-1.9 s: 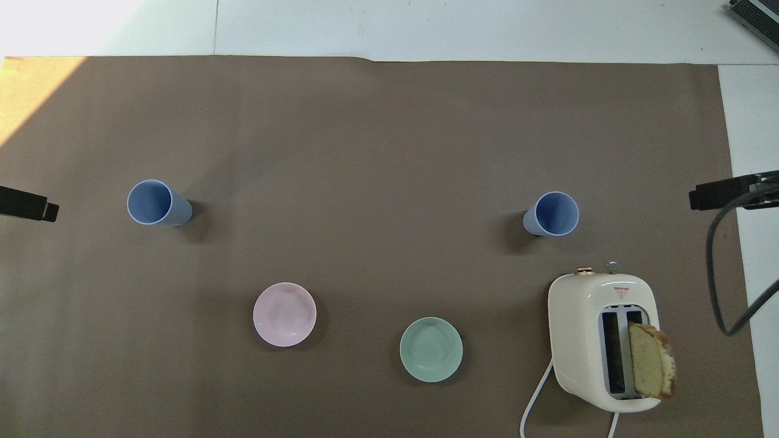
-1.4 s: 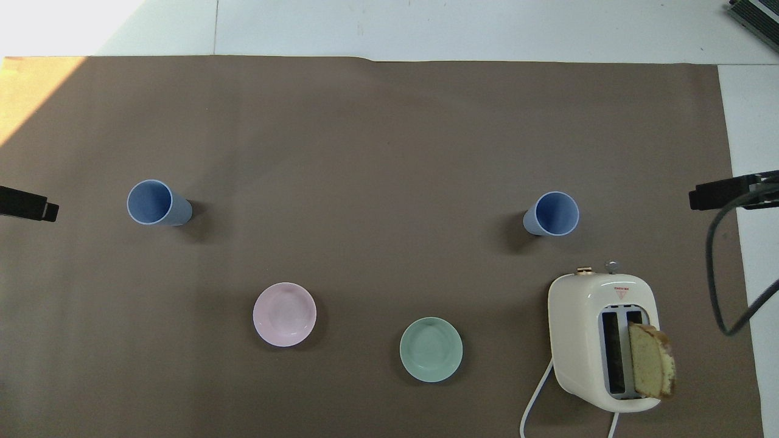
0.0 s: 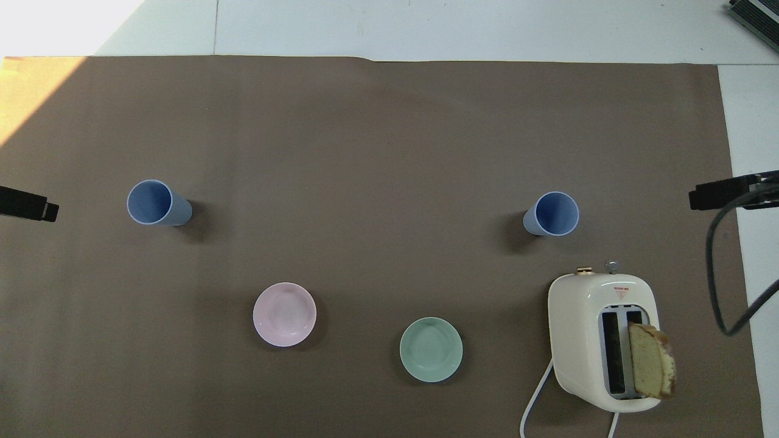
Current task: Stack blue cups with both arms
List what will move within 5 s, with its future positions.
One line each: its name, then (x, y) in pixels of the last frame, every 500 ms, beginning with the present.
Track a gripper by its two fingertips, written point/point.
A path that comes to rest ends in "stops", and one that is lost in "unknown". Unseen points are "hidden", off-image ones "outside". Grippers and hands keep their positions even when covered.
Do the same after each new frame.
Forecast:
blue cup: (158, 203) (158, 203) (158, 203) (158, 203) (158, 203) (158, 203) (155, 202) (161, 198) (214, 197) (292, 210) (336, 218)
robot's left gripper: (48, 212)/outside (43, 199)/outside (55, 186)/outside (69, 177)/(12, 170) (95, 173)/(44, 168) (131, 192)/(84, 186) (135, 201)/(119, 199) (128, 192)/(125, 191) (193, 193)/(190, 193) (279, 209)/(276, 209) (318, 221)/(315, 221)

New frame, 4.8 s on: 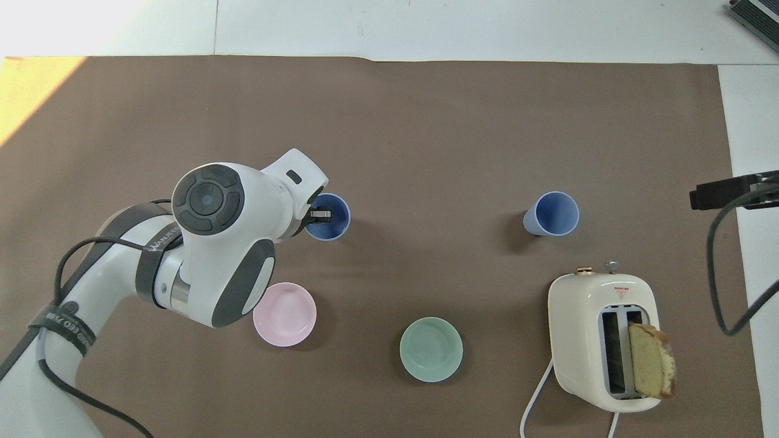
blue cup: (327, 217) (345, 220) stops
blue cup: (551, 214) (551, 214) (551, 214) (551, 214) (551, 214) (551, 214) (551, 214) (551, 214) (549, 215) (538, 202) (439, 211)
robot's left gripper: (307, 216)/(304, 216) (324, 220)/(322, 220) (330, 223)/(323, 224) (327, 212)/(283, 218) (250, 198)/(198, 202) (142, 177)/(82, 173) (84, 175)/(18, 166) (73, 180)/(7, 171) (68, 196)/(2, 187) (66, 200)/outside (64, 200)/outside
robot's right gripper: (775, 193)/(699, 199) (775, 193)/(698, 199) (775, 193)/(698, 199) (774, 192)/(697, 199) (743, 198)/(672, 204) (657, 200)/(601, 208) (614, 204)/(567, 210) (599, 209)/(565, 214) (576, 210)/(573, 211) (567, 200)/(565, 200) (475, 211)/(471, 211)

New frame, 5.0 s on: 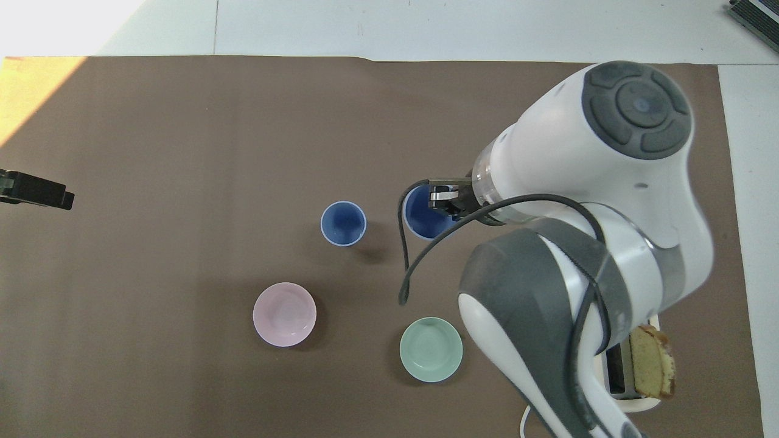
blue cup: (431, 212) (357, 216) (341, 217) (337, 214) (341, 221) stops
robot's right gripper: (467, 212)/(464, 212) (385, 222)/(382, 222) (374, 219)/(371, 219) (367, 217)/(364, 216) (384, 212)/(352, 208) (442, 198)/(388, 195) (559, 186)/(494, 181) (690, 179)/(621, 181) (731, 181)/(660, 190) stops

